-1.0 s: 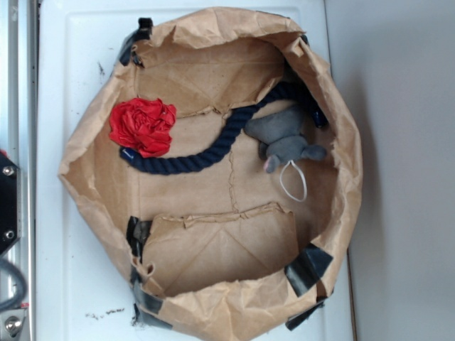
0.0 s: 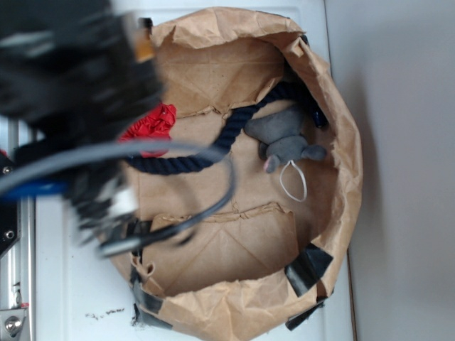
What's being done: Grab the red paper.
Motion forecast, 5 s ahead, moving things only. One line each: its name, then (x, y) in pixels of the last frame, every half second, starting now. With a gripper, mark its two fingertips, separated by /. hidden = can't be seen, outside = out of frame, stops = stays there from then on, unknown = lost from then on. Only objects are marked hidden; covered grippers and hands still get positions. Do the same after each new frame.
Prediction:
black robot gripper: (75, 146)/(128, 124) (111, 133)/(168, 118) (206, 107)/(259, 107) (208, 95)/(257, 106) (179, 108)/(228, 119) (156, 122)/(204, 132) (146, 126)/(190, 140) (141, 129)/(180, 145) (153, 135)/(174, 144) (139, 128)/(159, 137) (122, 115)/(144, 124)

